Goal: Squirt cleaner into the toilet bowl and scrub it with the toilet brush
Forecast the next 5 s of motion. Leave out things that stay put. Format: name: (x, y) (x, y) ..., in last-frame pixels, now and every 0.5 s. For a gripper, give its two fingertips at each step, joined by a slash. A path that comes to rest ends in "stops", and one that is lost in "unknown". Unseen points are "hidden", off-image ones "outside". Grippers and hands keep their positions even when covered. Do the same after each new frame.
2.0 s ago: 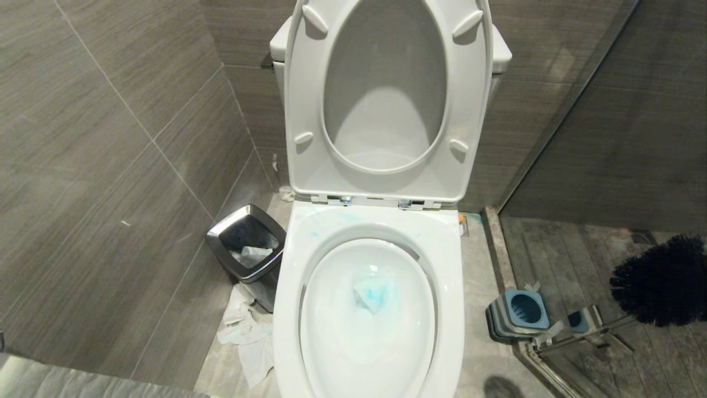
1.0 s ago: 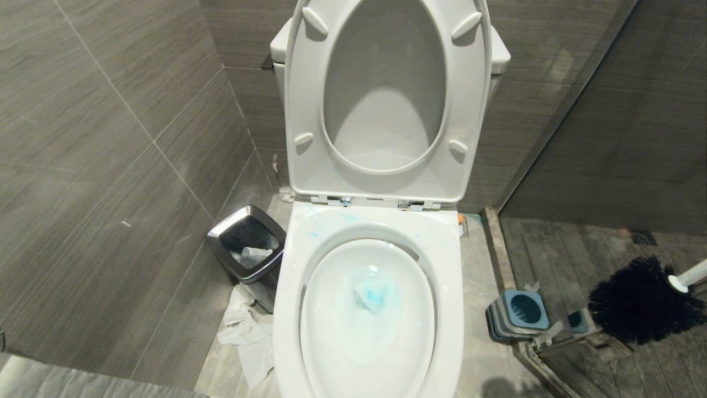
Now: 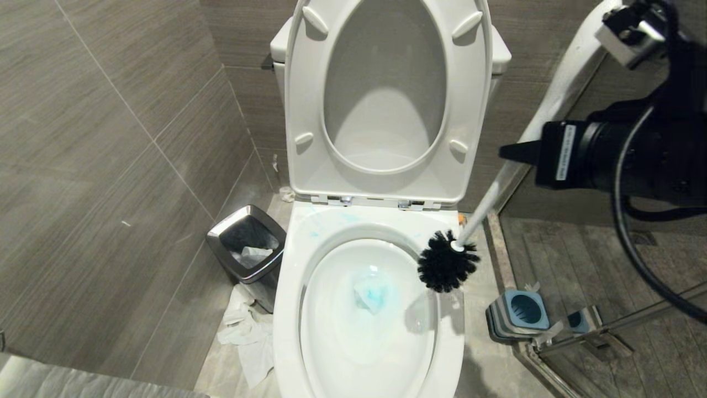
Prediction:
toilet brush with white handle and black bristles: (508, 168) (416, 195) (383, 238) (376, 249) (383, 239) (388, 235) (388, 246) (389, 257) (397, 238) (384, 238) (382, 245)
robot's right gripper: (501, 139)/(511, 139) (407, 166)/(415, 166) (376, 211)/(382, 210) (367, 229)/(373, 228) (381, 207)/(387, 206) (379, 208)/(385, 206) (364, 234)/(370, 233) (376, 238)/(383, 237) (389, 214)/(396, 212) (376, 217)/(382, 215) (362, 233)/(368, 231)

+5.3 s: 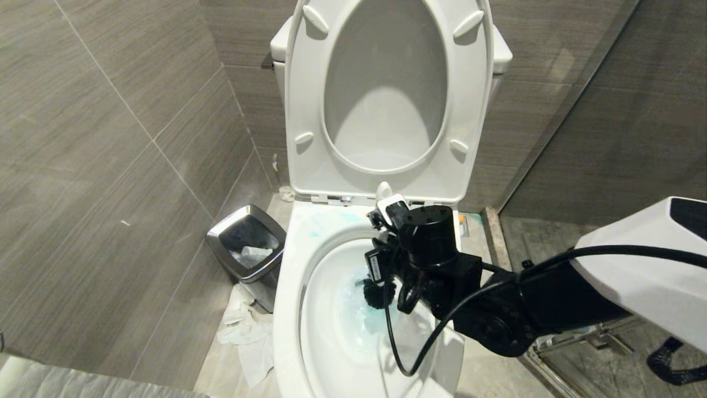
toilet brush with white handle and black bristles: (381, 250) (384, 234) (354, 238) (341, 273) (362, 294) (384, 260) (391, 238) (352, 249) (367, 247) (386, 244) (390, 243)
robot's right gripper: (371, 230)/(378, 227) (375, 217)/(382, 214) (335, 216)/(342, 214) (317, 264)/(324, 260) (363, 295)/(371, 290) (411, 240)/(418, 237) (382, 210)/(389, 208) (337, 232)/(344, 229) (342, 281)/(349, 276) (396, 249)/(403, 246) (382, 215)/(389, 212)

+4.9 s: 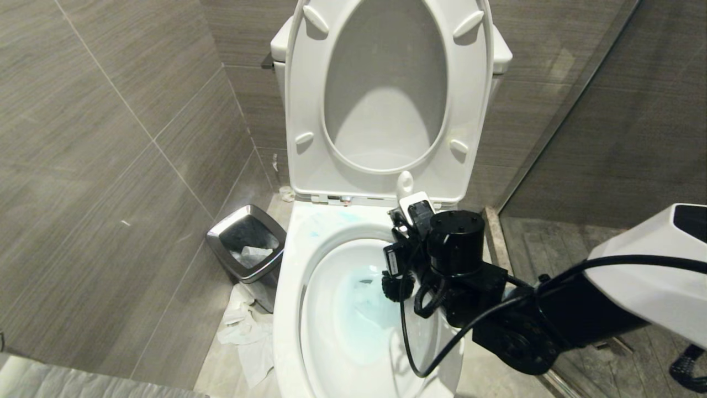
toilet brush with white handle and black bristles: (400, 242) (364, 246) (356, 252) (383, 250) (402, 240) (385, 224) (361, 250) (365, 238) (363, 235) (358, 242) (378, 245)
robot's right gripper: (392, 221)/(398, 218) (351, 221)/(357, 218) (331, 255)/(339, 251) (382, 260)/(389, 256) (392, 224)/(400, 221) (374, 204)/(382, 201) (350, 230)/(357, 227) (352, 220)/(359, 217) (352, 216)/(359, 213) (346, 227)/(352, 224) (365, 222)/(372, 219)

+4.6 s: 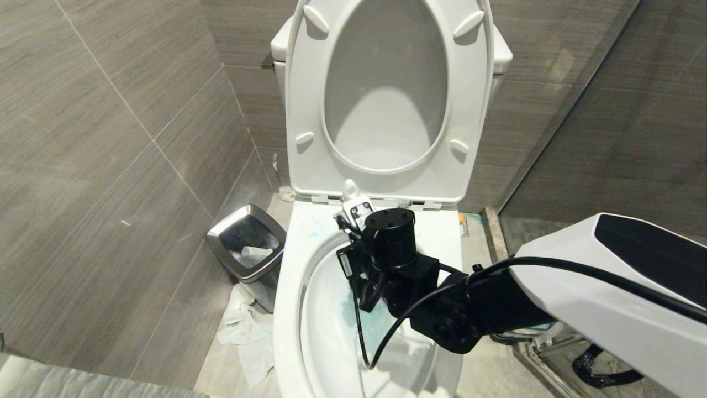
toilet brush with white handle and black bristles: (357, 243) (384, 245) (363, 262) (351, 255) (371, 255) (381, 286) (359, 285) (369, 241) (390, 257) (380, 250) (368, 241)
robot's right gripper: (347, 225)/(353, 222) (372, 227)/(379, 224) (358, 252)/(365, 248) (325, 239)/(333, 235) (359, 231)/(366, 228) (378, 275)/(386, 271) (348, 269)/(356, 264) (356, 220)/(363, 217) (384, 238)/(390, 234) (357, 253)/(365, 248) (357, 218)/(365, 215)

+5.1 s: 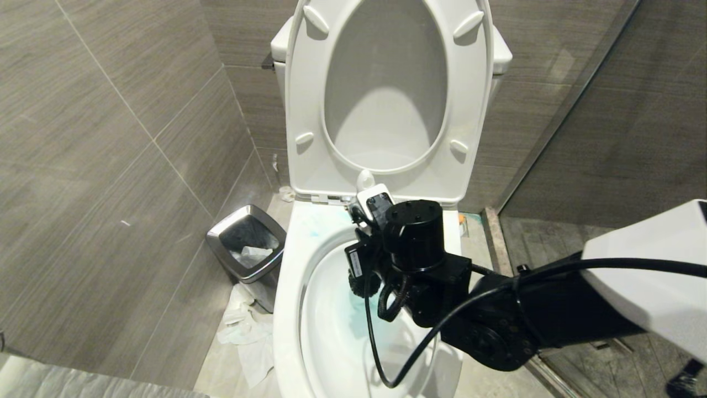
toilet brush with white handle and black bristles: (366, 239) (364, 253) (377, 235) (374, 253) (374, 260) (381, 251) (379, 262) (367, 245) (369, 237) (390, 243) (411, 249)
robot's right gripper: (354, 221)/(361, 218) (353, 235)/(359, 232) (366, 218)/(373, 215) (360, 247)/(367, 244) (364, 242)/(371, 239) (372, 230)/(379, 227) (380, 242)/(387, 240) (372, 205)/(379, 203) (342, 232)/(349, 230) (370, 270)/(378, 267) (403, 229)/(410, 227)

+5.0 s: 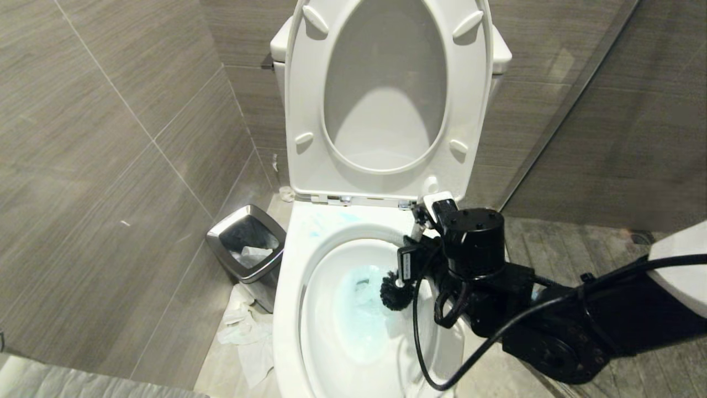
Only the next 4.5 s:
toilet brush with white handle and black bristles: (411, 249) (379, 239) (376, 268) (399, 260) (385, 254) (389, 242) (413, 214) (456, 155) (525, 121) (585, 134)
robot's right gripper: (403, 229)/(410, 227) (362, 215)/(369, 214) (368, 260)/(375, 257) (391, 231)/(398, 229) (374, 224)/(381, 222) (373, 228)/(379, 227) (396, 203)/(405, 200) (433, 148)/(443, 146) (512, 91)/(524, 89) (582, 101)/(594, 99)

